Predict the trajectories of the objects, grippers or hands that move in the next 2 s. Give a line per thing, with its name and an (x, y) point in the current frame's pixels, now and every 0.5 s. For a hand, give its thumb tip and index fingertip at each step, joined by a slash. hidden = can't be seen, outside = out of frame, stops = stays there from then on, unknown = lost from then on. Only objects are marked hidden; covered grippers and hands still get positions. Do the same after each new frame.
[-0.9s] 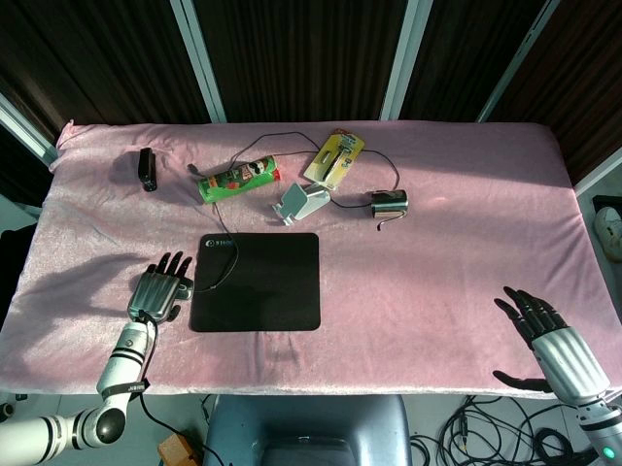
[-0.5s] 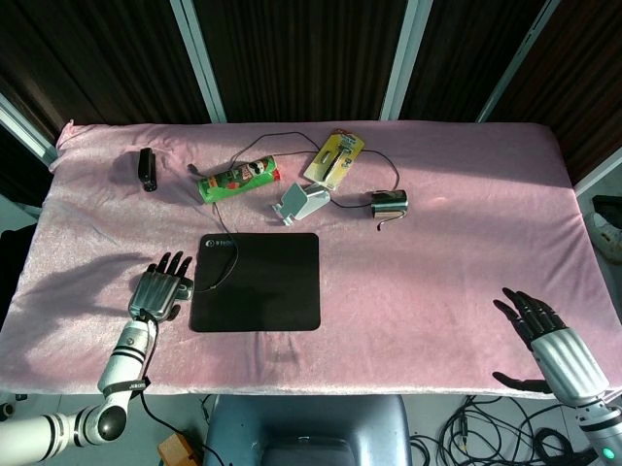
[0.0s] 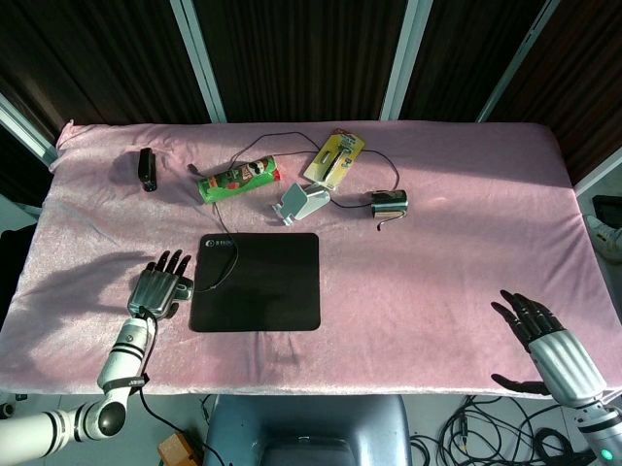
black wired mouse: (173, 288) (177, 282) (227, 290) (263, 293) (271, 293)
left robot hand: (176, 304)/(190, 255) (179, 296)/(188, 269) (227, 305)/(238, 278) (264, 307)/(276, 282) (255, 307)/(268, 273)

